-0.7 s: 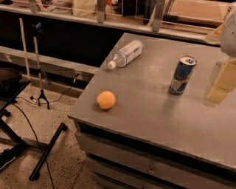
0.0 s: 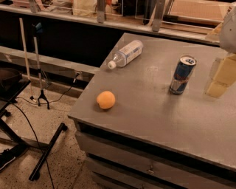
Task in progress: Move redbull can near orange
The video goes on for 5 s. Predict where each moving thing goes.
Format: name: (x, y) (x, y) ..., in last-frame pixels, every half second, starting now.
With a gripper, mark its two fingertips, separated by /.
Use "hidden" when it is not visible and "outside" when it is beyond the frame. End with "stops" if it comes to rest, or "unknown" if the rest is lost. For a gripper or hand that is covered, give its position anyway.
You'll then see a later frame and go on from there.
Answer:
Red Bull can: (183, 75) (183, 75) (183, 75) (183, 75) (183, 75) (182, 73) (175, 70) (160, 69) (139, 74) (136, 76) (133, 78)
robot gripper: (211, 98)/(206, 38) (202, 92)/(198, 38) (193, 86)/(190, 39) (186, 79)/(183, 43) (181, 72)/(180, 54) (180, 70)/(178, 54) (172, 67)/(171, 51) (157, 66)/(155, 50) (135, 72)/(131, 55) (132, 74)/(127, 57) (130, 76)/(126, 59)

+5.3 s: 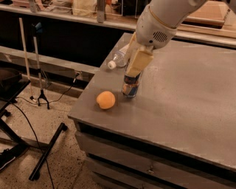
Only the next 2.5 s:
Red Bull can: (133, 78) (131, 78) (126, 80) (128, 81) (128, 81) (125, 82)
robot gripper: (130, 76)/(126, 59) (129, 76)/(125, 56) (129, 78)/(125, 49) (135, 86)/(126, 36) (143, 84)/(136, 34) (151, 82)/(145, 32)

